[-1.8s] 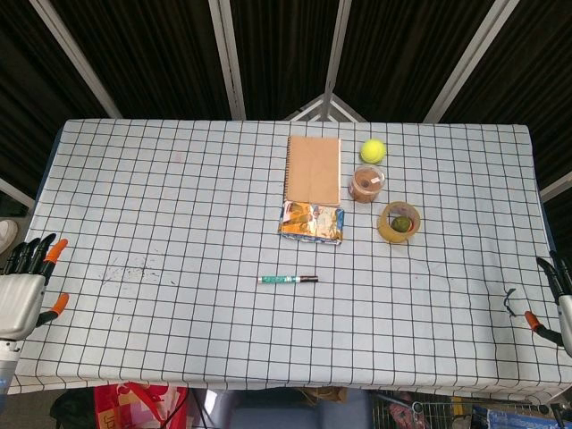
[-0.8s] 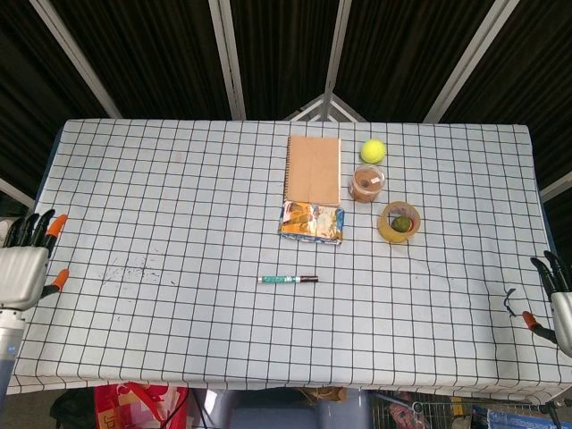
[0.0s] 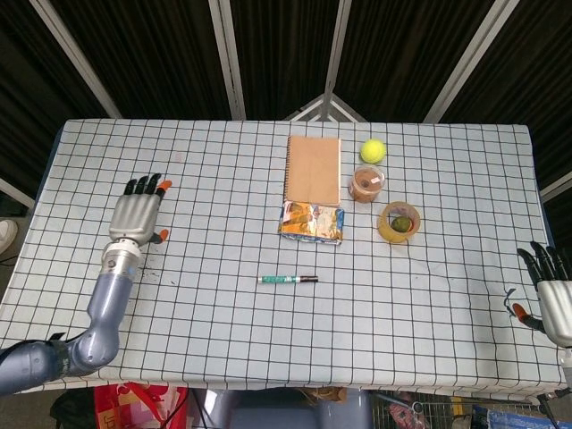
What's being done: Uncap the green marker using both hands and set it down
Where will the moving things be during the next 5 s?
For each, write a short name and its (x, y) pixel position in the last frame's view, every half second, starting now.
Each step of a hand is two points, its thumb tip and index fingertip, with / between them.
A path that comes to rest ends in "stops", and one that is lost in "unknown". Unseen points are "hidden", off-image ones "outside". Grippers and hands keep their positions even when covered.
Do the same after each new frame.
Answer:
left robot hand: (166, 231)/(170, 182) (227, 257)/(237, 215) (260, 278)/(267, 242) (273, 288)/(278, 260) (277, 290)/(280, 266) (277, 290)/(280, 269) (277, 289)/(279, 271) stops
right robot hand: (515, 305)/(518, 249) (521, 305)/(525, 251) (525, 308)/(529, 253) (527, 311)/(532, 257) (527, 313)/(532, 259) (526, 315)/(531, 261) (526, 313)/(531, 259) (527, 314)/(532, 261) stops

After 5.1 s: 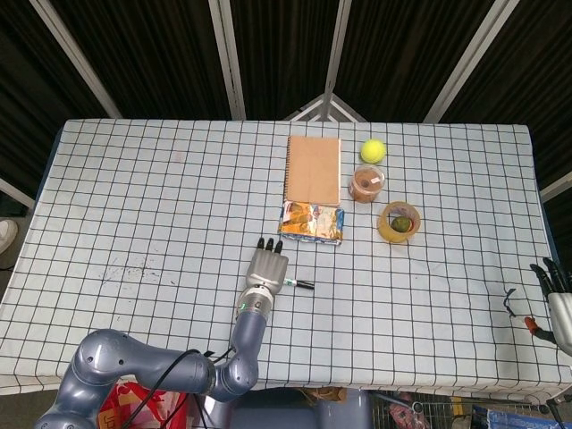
green marker: (281, 281) (280, 282) (273, 273) (246, 251) (259, 241) (283, 243) (297, 244) (303, 245) stops
black marker cap: (306, 285) (304, 289) (299, 279) (272, 256) (285, 245) (310, 247) (324, 249) (330, 249) (331, 250) stops
left robot hand: (274, 285)/(277, 275) (274, 286)/(277, 277) (268, 277)/(271, 267) (238, 256)/(241, 245) (250, 245)/(254, 234) (274, 247)/(277, 236) (287, 249)/(291, 238) (294, 249)/(297, 239) stops
right robot hand: (526, 318)/(532, 265) (527, 319)/(532, 266) (524, 316)/(528, 264) (502, 304)/(504, 252) (447, 282)/(448, 236) (400, 275)/(400, 232) (351, 272)/(350, 234) (339, 266)/(338, 236) (339, 264)/(340, 240) (338, 263)/(339, 244) (336, 262)/(338, 246)

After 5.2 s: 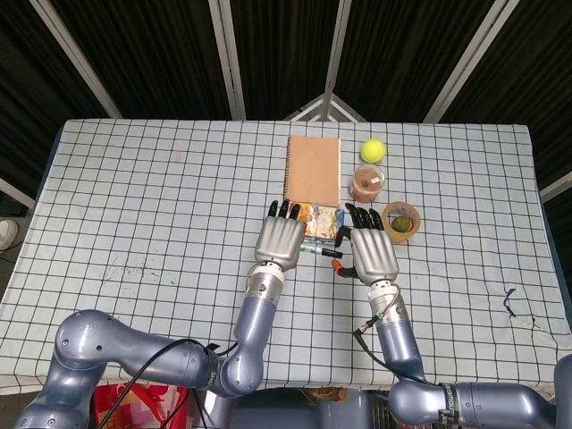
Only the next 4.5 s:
green marker: (306, 248) (307, 250) (308, 251) (308, 251) (308, 251) (305, 250) (293, 248) (272, 255) (266, 261) (266, 261)
black marker cap: (333, 254) (333, 254) (334, 255) (334, 255) (334, 255) (335, 255) (347, 257) (359, 263) stops
left robot hand: (297, 253)/(300, 241) (298, 253)/(302, 243) (299, 255)/(303, 244) (300, 255)/(303, 244) (300, 255)/(303, 244) (297, 253)/(301, 243) (287, 253)/(290, 242) (267, 257)/(273, 233) (253, 257)/(265, 211) (239, 253)/(251, 205)
right robot hand: (335, 261)/(337, 247) (335, 260)/(338, 252) (333, 260)/(336, 250) (333, 261)/(335, 251) (333, 260)/(334, 250) (334, 260)/(337, 250) (346, 261)/(349, 252) (359, 275)/(361, 252) (365, 279)/(367, 232) (374, 274)/(377, 220)

